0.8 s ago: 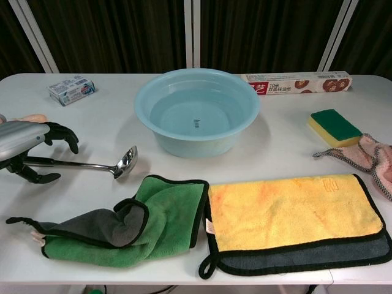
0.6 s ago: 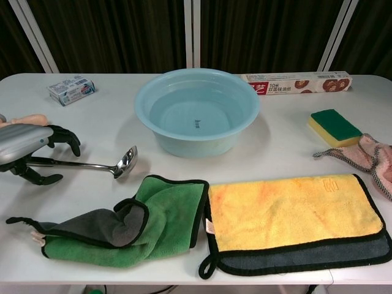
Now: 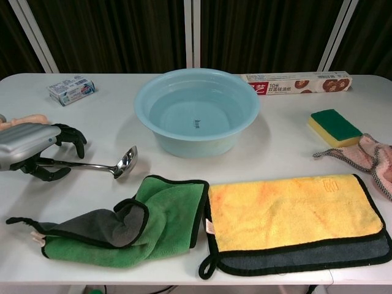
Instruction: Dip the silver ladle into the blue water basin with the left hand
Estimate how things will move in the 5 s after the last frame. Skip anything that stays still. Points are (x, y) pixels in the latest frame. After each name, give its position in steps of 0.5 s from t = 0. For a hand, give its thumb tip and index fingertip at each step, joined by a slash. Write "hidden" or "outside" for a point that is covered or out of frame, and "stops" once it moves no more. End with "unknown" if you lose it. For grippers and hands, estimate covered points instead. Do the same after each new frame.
silver ladle: (85, 165) (84, 168) (89, 161) (86, 143) (89, 101) (137, 85) (172, 85) (171, 96) (168, 103) (166, 107) (167, 101)
left robot hand: (70, 169)/(81, 157) (69, 168)/(72, 165) (70, 159)/(73, 154) (63, 141)/(67, 136) (64, 96)/(68, 91) (110, 76)/(115, 69) (146, 72)/(151, 65) (148, 80)/(153, 74) (148, 88)/(153, 82) (143, 91)/(148, 86) (142, 84)/(148, 80)

